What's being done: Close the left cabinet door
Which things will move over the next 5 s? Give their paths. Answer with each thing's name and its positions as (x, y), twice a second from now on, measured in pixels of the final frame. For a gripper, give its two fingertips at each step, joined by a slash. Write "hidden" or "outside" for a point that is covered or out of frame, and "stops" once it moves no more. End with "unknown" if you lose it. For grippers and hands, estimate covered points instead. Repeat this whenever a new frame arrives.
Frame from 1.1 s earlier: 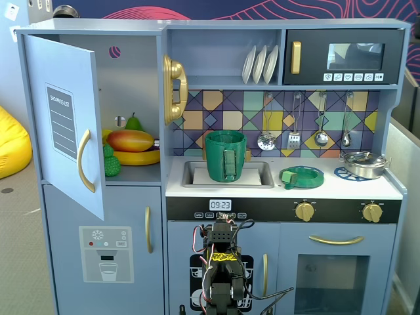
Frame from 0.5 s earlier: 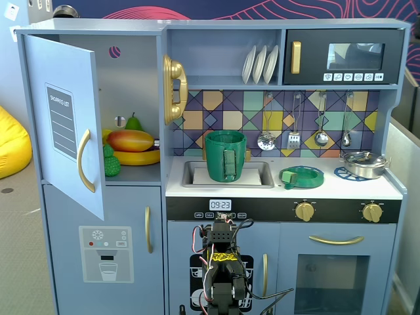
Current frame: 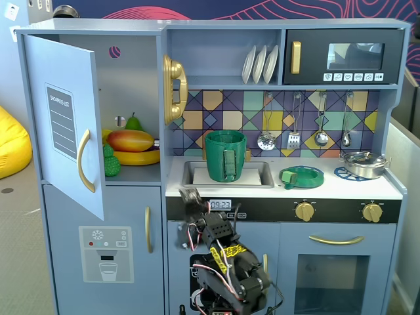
blue cabinet door with shopping list: (65, 123) (65, 123) (65, 123) (65, 123) (65, 123) (76, 120) (87, 116) (94, 113) stops
gripper: (180, 243)/(180, 244) (128, 192)/(128, 193) (93, 178)/(93, 178) (54, 176)/(55, 176) (28, 177)/(28, 177) (51, 162)/(51, 162) (80, 151)/(80, 151) (106, 142)/(106, 142) (120, 136)/(120, 136) (140, 161)/(140, 161) (203, 209)/(203, 209)

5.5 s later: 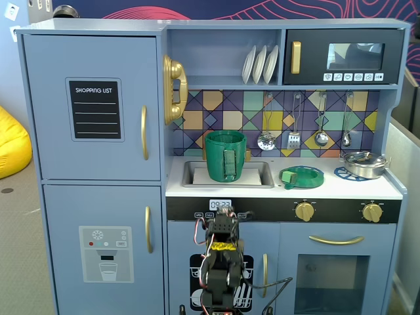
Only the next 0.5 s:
gripper: (229, 267)/(229, 267) (231, 285)/(231, 285)

